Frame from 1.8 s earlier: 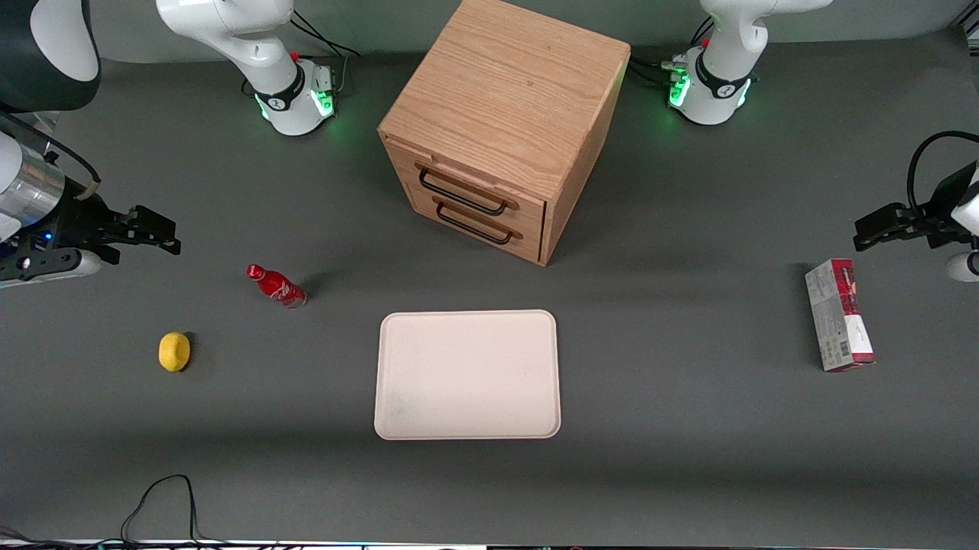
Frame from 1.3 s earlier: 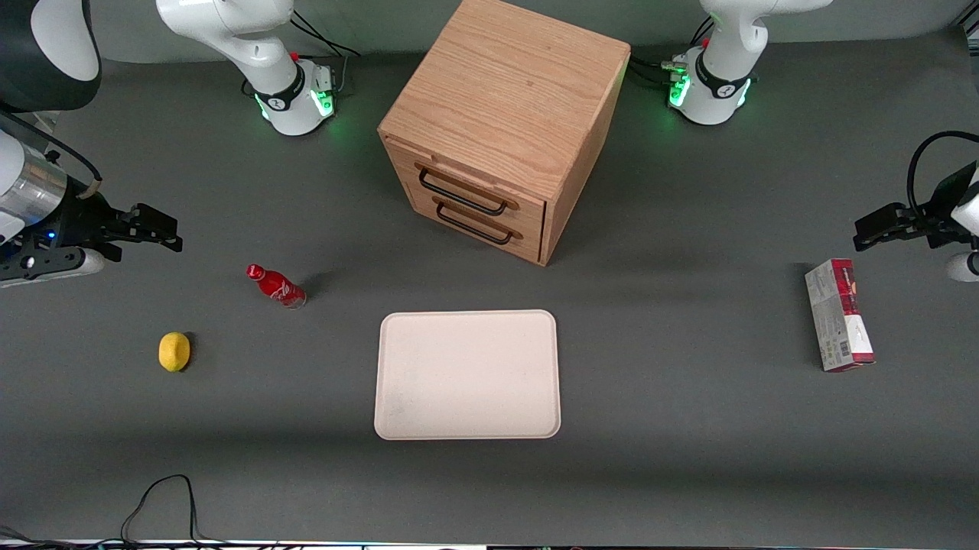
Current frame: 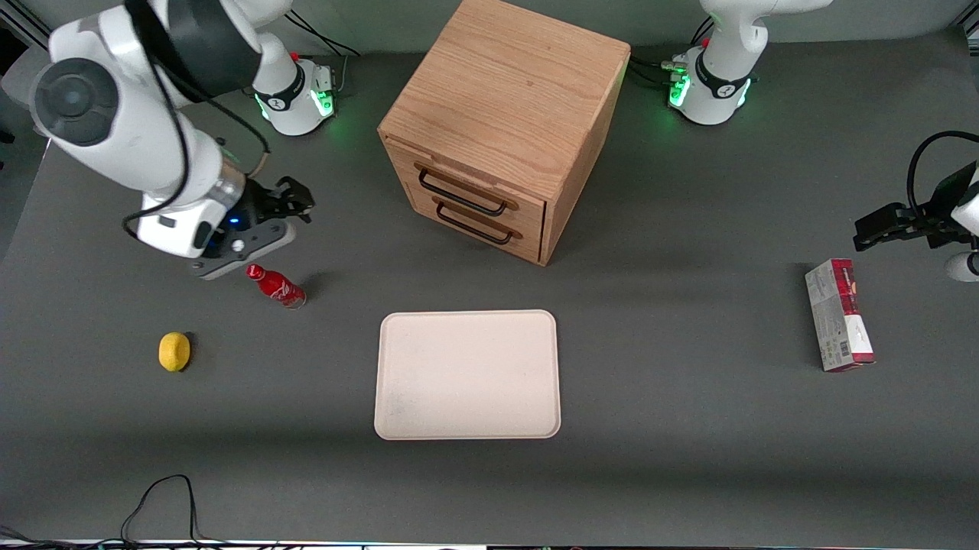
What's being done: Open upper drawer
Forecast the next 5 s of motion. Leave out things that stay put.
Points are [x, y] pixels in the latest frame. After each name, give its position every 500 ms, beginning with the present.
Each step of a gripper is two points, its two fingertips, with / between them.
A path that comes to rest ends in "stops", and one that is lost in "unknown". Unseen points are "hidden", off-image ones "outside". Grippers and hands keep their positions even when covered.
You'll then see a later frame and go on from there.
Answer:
wooden upper drawer with black handle: [493, 133] [490, 138] [488, 141] [488, 141] [488, 141] [488, 141] [488, 141] [486, 146] [480, 156] [475, 166] [471, 173]
gripper: [254, 243]/[305, 219] [321, 243]/[366, 210] [366, 242]/[403, 204] [394, 239]/[427, 200] [413, 242]/[444, 203] [424, 244]/[454, 205] [429, 247]/[458, 209] [428, 255]/[456, 217] [416, 266]/[445, 228] [409, 273]/[439, 235] [405, 281]/[436, 243]

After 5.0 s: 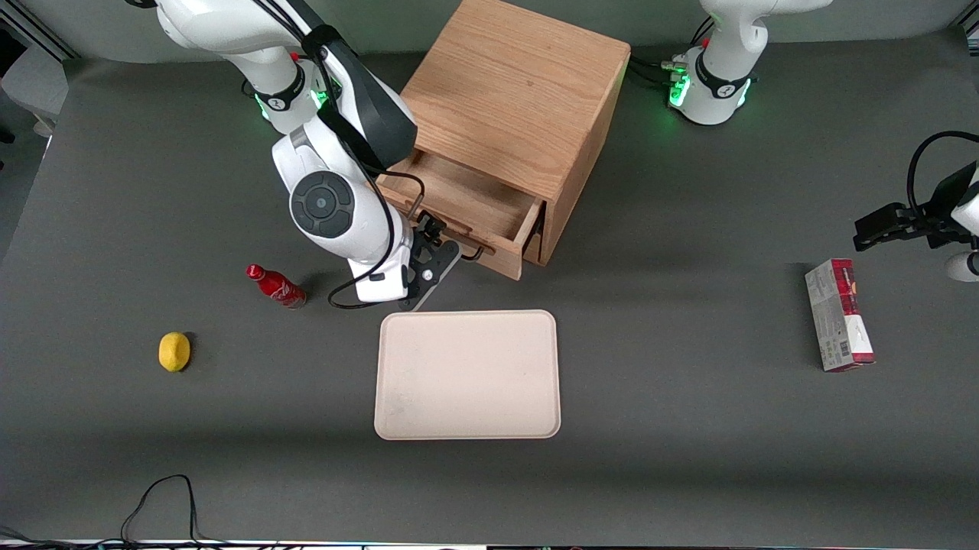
wooden upper drawer with black handle: [471, 173] [468, 179] [465, 186] [461, 194] [456, 202] [451, 212] [447, 219] [443, 227] [439, 234] [435, 242] [433, 247]
gripper: [405, 280]/[436, 242] [398, 287]/[430, 250] [394, 293]/[426, 256] [387, 302]/[419, 265] [379, 310]/[412, 274] [376, 322]/[410, 286] [371, 331]/[406, 296] [366, 338]/[402, 303] [361, 349]/[398, 314] [358, 358]/[395, 323] [353, 364]/[391, 330]

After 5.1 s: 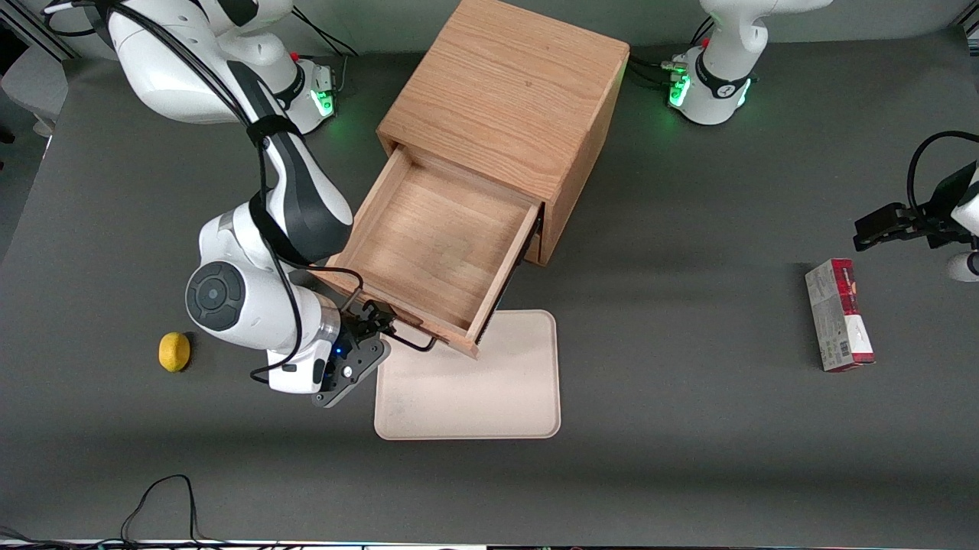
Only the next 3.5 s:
gripper: [353, 364]/[391, 331] [352, 365]/[390, 331] [345, 368]/[384, 333] [317, 363]/[357, 327] [250, 328]/[292, 291] [201, 274]/[249, 255] [173, 267]/[222, 256] [147, 248]/[200, 238]

